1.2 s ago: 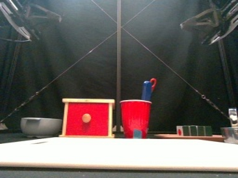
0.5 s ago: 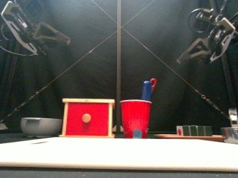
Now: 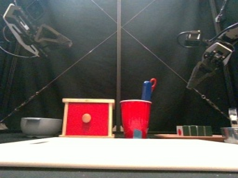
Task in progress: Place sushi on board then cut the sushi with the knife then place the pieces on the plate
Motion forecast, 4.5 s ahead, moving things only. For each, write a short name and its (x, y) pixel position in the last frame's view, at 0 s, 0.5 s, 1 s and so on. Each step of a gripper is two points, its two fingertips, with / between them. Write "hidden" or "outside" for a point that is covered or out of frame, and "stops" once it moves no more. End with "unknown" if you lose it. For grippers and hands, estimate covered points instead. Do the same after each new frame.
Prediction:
green toy sushi roll: (194, 131) (194, 131) (194, 131) (194, 131) (194, 131) (192, 122) (191, 111) (187, 106) (180, 108) (169, 110)
left gripper: (70, 46)/(71, 44) (70, 47)/(71, 45) (70, 48)/(71, 45) (69, 49)/(70, 46) (69, 50)/(70, 47) stops
right gripper: (189, 88)/(187, 87) (191, 101)/(188, 101) (194, 115)/(188, 114) (197, 126)/(189, 125) (198, 134)/(192, 133) (193, 125)/(192, 124) (187, 112)/(192, 112) (179, 105)/(190, 106) (168, 109)/(182, 109) (151, 113)/(171, 113)

